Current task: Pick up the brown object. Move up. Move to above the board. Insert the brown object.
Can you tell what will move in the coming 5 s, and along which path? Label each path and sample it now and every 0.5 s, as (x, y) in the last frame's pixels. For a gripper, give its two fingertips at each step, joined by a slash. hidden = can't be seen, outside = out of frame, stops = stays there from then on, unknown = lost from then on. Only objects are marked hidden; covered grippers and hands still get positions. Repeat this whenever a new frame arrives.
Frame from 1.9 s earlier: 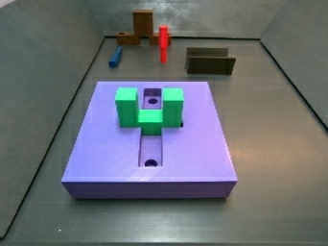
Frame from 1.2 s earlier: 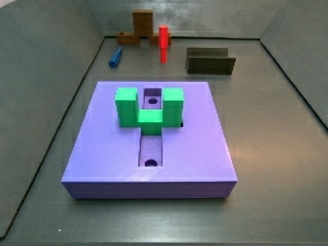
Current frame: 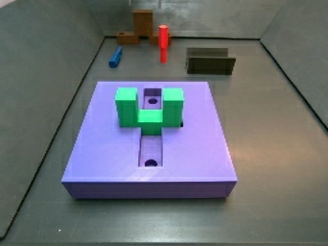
brown T-shaped block: (143, 29) (143, 29) (143, 29) (142, 29) (142, 29) (143, 29) (143, 29) (144, 12) hidden hidden hidden
gripper: (158, 6)/(131, 4) (154, 9)/(128, 7) (154, 19)/(128, 16) (154, 23)/(128, 20) (148, 21)/(136, 20) (149, 21)/(137, 20) (150, 21)/(138, 20) (150, 5)/(137, 4) outside outside outside

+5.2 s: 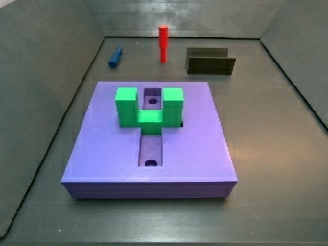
brown T-shaped block: hidden hidden hidden hidden (163, 13) (161, 40) (158, 61) (155, 78) (155, 73) (151, 76) (148, 78)
gripper: outside outside outside outside outside (163, 20)/(151, 11) (158, 40)/(154, 27) (155, 58)/(159, 44) (156, 51)/(160, 38) (154, 52)/(157, 41) (153, 56)/(154, 44)

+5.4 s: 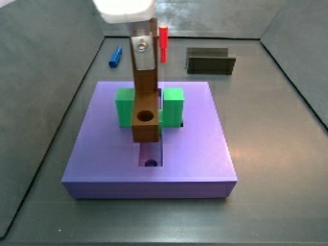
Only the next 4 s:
brown T-shaped block: (146, 80) (144, 83) (150, 88) (155, 98) (157, 107) (155, 110) (149, 113) (151, 114) (150, 120)
gripper: (146, 59)/(147, 47) (144, 61)/(145, 48) (148, 66)/(148, 53) (153, 79)/(153, 66) (155, 90)/(155, 75) (154, 92)/(154, 78) (148, 95)/(147, 81) (152, 95)/(152, 81) (149, 106)/(150, 91)

